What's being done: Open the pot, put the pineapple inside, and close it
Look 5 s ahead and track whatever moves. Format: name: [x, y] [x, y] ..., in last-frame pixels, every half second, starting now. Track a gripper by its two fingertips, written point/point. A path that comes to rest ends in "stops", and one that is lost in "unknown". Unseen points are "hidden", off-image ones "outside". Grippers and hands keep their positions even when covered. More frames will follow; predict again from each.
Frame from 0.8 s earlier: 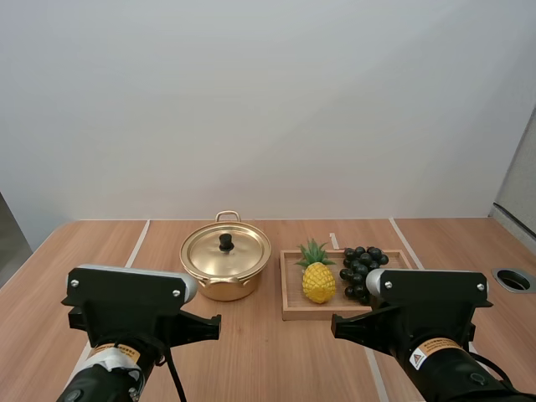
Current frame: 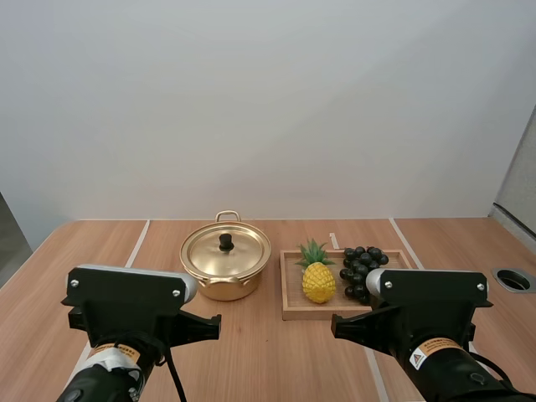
robot's left gripper: [168, 286]/[168, 286] [168, 286]/[168, 286] [168, 286]/[168, 286] [168, 286]/[168, 286] [168, 286]/[168, 286] [168, 286]/[168, 286] [171, 288]/[171, 288] [160, 297]/[202, 296] [157, 297]/[207, 297] [140, 268]/[193, 267] outside/[47, 133]
robot's right gripper: [378, 301]/[378, 301] [378, 301]/[378, 301] [378, 301]/[378, 301] [378, 301]/[378, 301] [378, 301]/[378, 301] [376, 301]/[376, 301] [372, 303]/[372, 303] [348, 315]/[386, 322] [343, 316]/[390, 324] [354, 297]/[404, 298] [379, 220]/[437, 200]

